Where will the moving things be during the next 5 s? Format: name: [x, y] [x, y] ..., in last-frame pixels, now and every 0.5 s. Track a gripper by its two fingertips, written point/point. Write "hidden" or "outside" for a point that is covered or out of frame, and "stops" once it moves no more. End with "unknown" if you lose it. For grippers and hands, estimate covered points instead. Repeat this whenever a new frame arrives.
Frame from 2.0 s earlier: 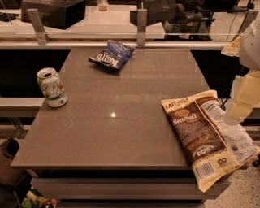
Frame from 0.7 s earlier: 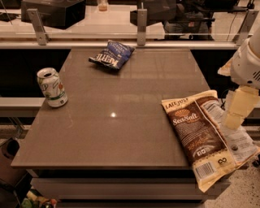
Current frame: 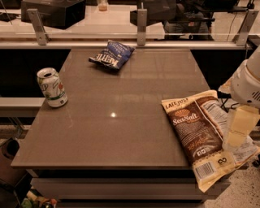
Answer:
brown and tan sea salt chip bag: [209, 137] [203, 135] [196, 133] [191, 130] [186, 127] [186, 126] [186, 124] [186, 122] [186, 121] [188, 117] [197, 101]
robot gripper: [228, 149]/[219, 90] [211, 155]/[206, 95] [194, 160]/[193, 99] [180, 161]/[183, 103] [171, 153]/[183, 104] [169, 145]/[182, 110] [168, 134]/[178, 119] [168, 129]/[175, 121] [168, 129]/[175, 121] [171, 123]/[178, 116] [180, 105]/[187, 98]

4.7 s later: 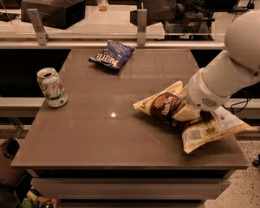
brown and tan sea salt chip bag: [190, 113] [200, 95] [206, 77] [209, 57] [208, 34] [193, 27] [179, 21] [163, 25] [150, 33] [154, 41] [158, 49]
robot gripper: [173, 117]/[180, 110] [183, 99]/[190, 92] [189, 80]/[195, 74] [191, 59]/[198, 53] [191, 36]/[197, 30] [178, 28]/[184, 24] [166, 21]/[172, 17] [153, 24]/[159, 20] [141, 32]/[147, 29] [145, 39]/[152, 36] [149, 46]/[156, 43]

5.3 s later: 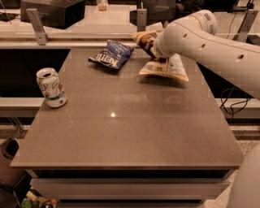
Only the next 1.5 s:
robot gripper: [152, 50]/[158, 48] [151, 50]/[158, 48] [149, 53]/[163, 48] [147, 56]/[168, 48]

